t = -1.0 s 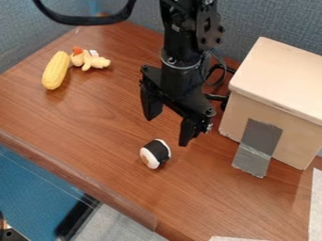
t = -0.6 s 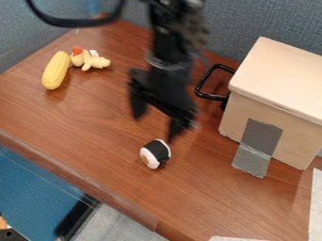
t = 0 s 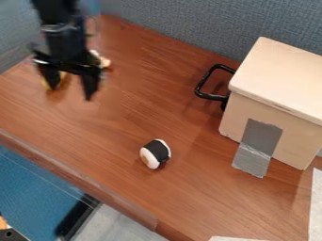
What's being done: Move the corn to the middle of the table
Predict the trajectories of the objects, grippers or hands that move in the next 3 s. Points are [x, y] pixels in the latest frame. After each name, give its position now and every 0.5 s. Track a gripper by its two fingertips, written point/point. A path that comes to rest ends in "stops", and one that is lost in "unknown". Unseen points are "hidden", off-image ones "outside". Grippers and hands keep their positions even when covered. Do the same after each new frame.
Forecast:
yellow toy corn: [56, 70] [56, 70] [56, 70] [53, 70] [49, 69] [70, 72] [94, 89]
yellow plush duck: [90, 59] [90, 59] [90, 59] [90, 59] [90, 59] [100, 61] [102, 61]
black robot gripper: [54, 89]/[88, 100] [21, 69]/[55, 76] [20, 61]/[52, 66] [30, 69]/[57, 75] [38, 73]/[59, 78] [58, 76]/[79, 82] [81, 91]/[103, 99]

